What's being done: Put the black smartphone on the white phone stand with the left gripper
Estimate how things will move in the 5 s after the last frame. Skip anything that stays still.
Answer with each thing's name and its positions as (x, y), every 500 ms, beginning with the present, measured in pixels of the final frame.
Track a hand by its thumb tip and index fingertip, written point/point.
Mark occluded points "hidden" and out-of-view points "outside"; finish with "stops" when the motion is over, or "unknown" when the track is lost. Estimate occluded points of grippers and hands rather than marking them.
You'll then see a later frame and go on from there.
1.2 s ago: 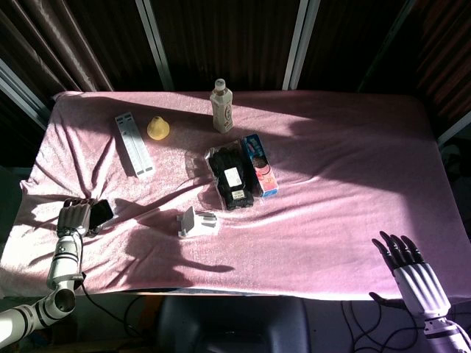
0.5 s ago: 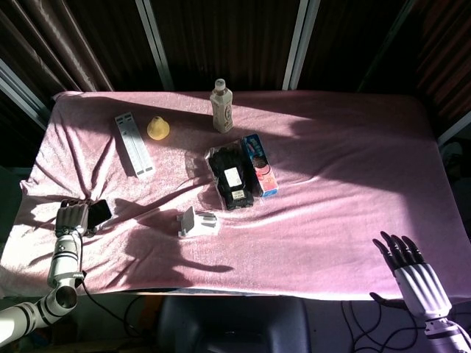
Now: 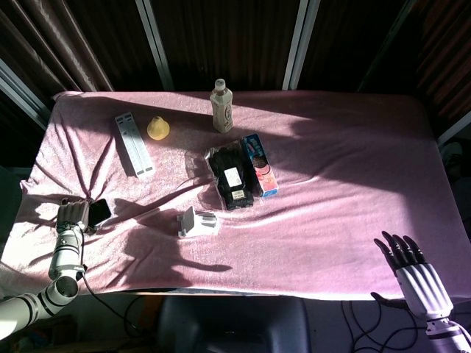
black smartphone: (92, 215) (94, 212) (97, 199) (118, 201) (155, 213) (174, 212) (179, 208) (182, 208) (183, 209) (186, 213) (187, 212)
left robot hand: (96, 228)/(90, 200) (99, 225)/(92, 196) (98, 214)/(95, 187) (115, 219)/(116, 189) (153, 230)/(156, 199) (173, 229)/(176, 197) (178, 225)/(179, 193) (181, 224)/(181, 193) (182, 226)/(182, 195) (185, 230)/(184, 199) (187, 229)/(186, 199)

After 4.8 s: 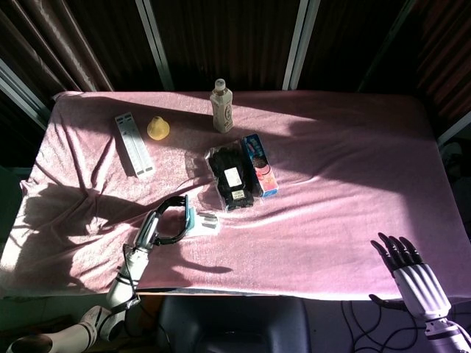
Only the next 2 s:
black smartphone: (187, 213) (188, 212) (190, 211) (195, 209) (197, 210)
left robot hand: (186, 229)/(185, 199) (187, 228)/(187, 199) (188, 228)/(188, 200) (189, 227)/(187, 195) (183, 229)/(176, 191)

